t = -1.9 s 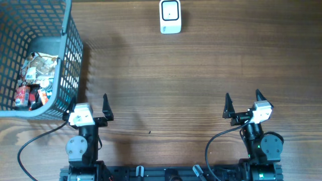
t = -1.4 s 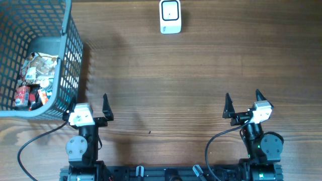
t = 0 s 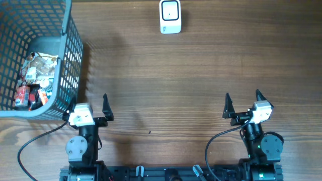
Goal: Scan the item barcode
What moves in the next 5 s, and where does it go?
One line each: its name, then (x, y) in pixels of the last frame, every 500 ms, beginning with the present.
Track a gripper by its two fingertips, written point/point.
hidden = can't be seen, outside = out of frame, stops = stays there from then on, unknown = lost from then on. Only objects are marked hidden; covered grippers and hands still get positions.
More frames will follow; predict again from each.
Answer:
robot's left gripper: (76, 98)/(104, 95) (76, 98)/(104, 95) (76, 98)/(104, 95) (82, 94)/(110, 94) (99, 81)/(125, 102) (49, 19)/(81, 17) outside (17, 83)/(38, 61) (38, 97)/(56, 79) (50, 94)/(64, 82) (53, 91)/(59, 86)

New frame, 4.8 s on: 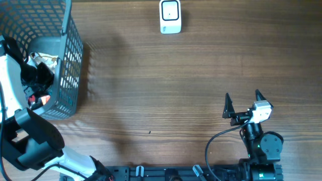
blue mouthwash bottle: (53, 90) (53, 89) (53, 88) (52, 85) (45, 70) (59, 25) (116, 35) (176, 62) (179, 62) (186, 61) (197, 64)
robot's left gripper: (52, 92)/(60, 85) (47, 95)/(65, 79) (54, 91)/(65, 80) (55, 86)/(61, 80) (37, 67)/(42, 62) (5, 21)/(11, 16) (136, 27)/(142, 25) (174, 53)/(180, 53) (175, 54)/(189, 54) (144, 9)/(161, 5) (69, 2)/outside

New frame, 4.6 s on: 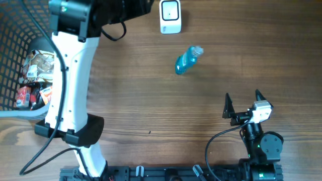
blue mouthwash bottle: (188, 60) (200, 65) (204, 67) stops
white and brown snack pouch: (43, 67) (43, 67) (43, 67) (43, 67) (43, 67) (36, 43) (117, 36) (172, 65) (177, 71) stops
robot's left gripper: (135, 6)/(152, 0) (28, 9)/outside (8, 68)/(25, 44) (51, 74)/(65, 56) (56, 73)/(61, 65) (45, 50)/(45, 50) (107, 25)/(107, 25) (167, 68)/(170, 67) (156, 46)/(181, 42) outside/(14, 35) (28, 88)/(50, 70)

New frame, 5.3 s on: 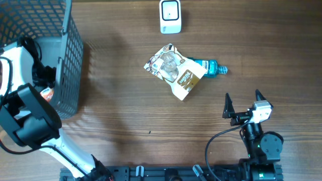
blue mouthwash bottle: (204, 67) (204, 67) (204, 67) (206, 67) (213, 65) (224, 65) stops
white and brown snack pouch: (176, 71) (176, 71) (176, 71) (178, 70) (191, 68) (203, 69) (199, 67) stops
small orange pack: (48, 95) (37, 65) (27, 35) (146, 49) (183, 67) (188, 75) (172, 74) stops
robot's left gripper: (45, 102)/(64, 86) (55, 96)/(55, 96) (28, 36)/(28, 36) (155, 57)/(156, 56) (184, 65)/(184, 65) (178, 64)/(200, 59) (114, 37)/(139, 24) outside (19, 89)/(36, 70) (33, 100)/(49, 85) (40, 102)/(52, 91)

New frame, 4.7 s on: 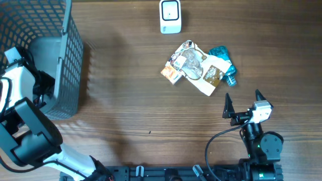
black and red packet: (36, 96) (41, 95) (46, 80) (46, 80) (54, 80) (61, 80) (60, 83) (58, 77) (60, 58) (108, 68) (156, 79)
small red pack: hidden hidden hidden (32, 102) (38, 103) (42, 103) stops
robot's left gripper: (34, 102)/(49, 87) (52, 96)/(63, 85) (46, 87)/(53, 71) (54, 77)/(54, 77) (71, 60)/(71, 60) (43, 80)/(64, 67) (55, 70)/(78, 71) (66, 73)/(73, 73) (38, 38)/(39, 37) (121, 42)/(121, 42) (188, 65)/(195, 65)

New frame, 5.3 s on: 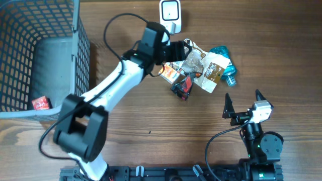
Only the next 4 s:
small red pack: (41, 103) hidden (41, 103) (41, 103) (43, 103) (55, 86) (100, 54) (184, 57) (181, 65)
robot's left gripper: (177, 50)/(192, 49) (16, 58)/(43, 34) (24, 86)/(47, 69) (30, 103)/(50, 89) (43, 107)/(55, 98) (55, 80)/(55, 80) (81, 36)/(82, 36) (186, 60)/(190, 61) (163, 39)/(187, 43)

